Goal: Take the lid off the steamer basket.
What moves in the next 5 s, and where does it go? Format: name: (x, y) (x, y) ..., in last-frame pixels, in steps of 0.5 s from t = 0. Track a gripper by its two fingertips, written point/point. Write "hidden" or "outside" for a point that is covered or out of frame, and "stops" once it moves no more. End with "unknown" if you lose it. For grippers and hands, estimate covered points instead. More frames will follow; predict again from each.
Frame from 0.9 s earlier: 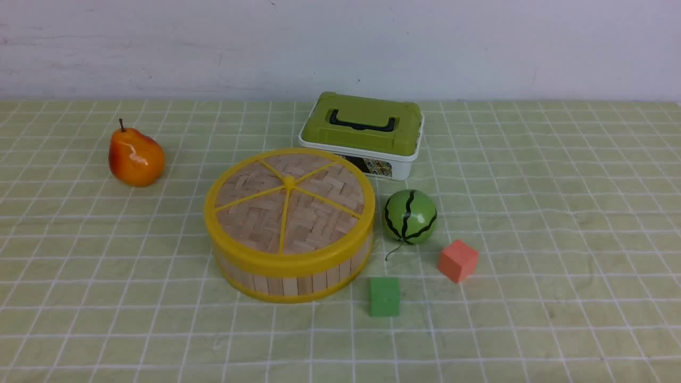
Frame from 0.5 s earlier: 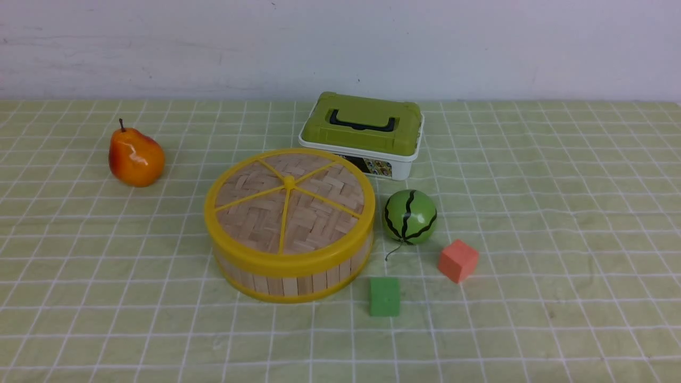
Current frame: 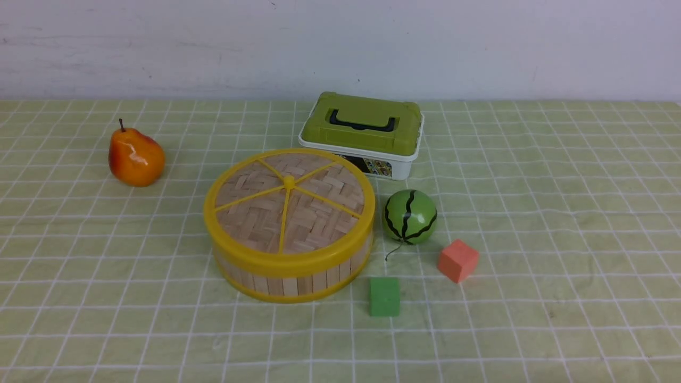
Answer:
woven bamboo steamer lid with yellow rim: (289, 209) (289, 209) (289, 209) (289, 209) (289, 209) (289, 209) (289, 209) (289, 209) (289, 209) (285, 200) (167, 141)
robot's left gripper: outside outside outside outside (111, 128)/(111, 128) (223, 167)/(224, 167) (274, 171)/(292, 174) (281, 170)/(309, 176) (286, 180)/(296, 181) (282, 168)/(292, 169) (220, 95)/(232, 97)

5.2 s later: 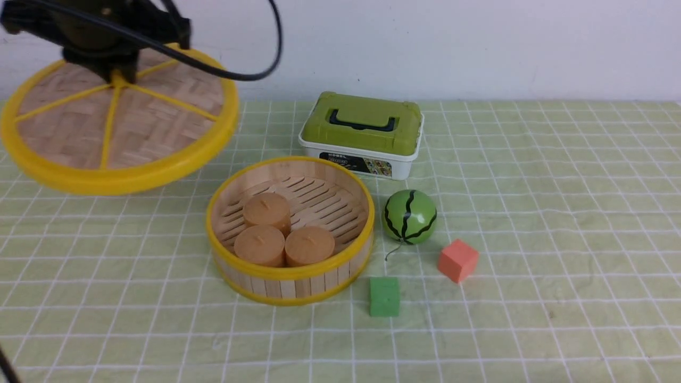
woven bamboo steamer lid with yellow rim: (119, 118) (98, 224) (110, 239) (120, 250) stops
robot's left gripper: (114, 73)/(128, 74) (90, 190)/(102, 189) (111, 222)/(123, 222) (81, 83)/(112, 79) outside (81, 328)/(81, 328) (79, 365)/(79, 365) outside outside stops

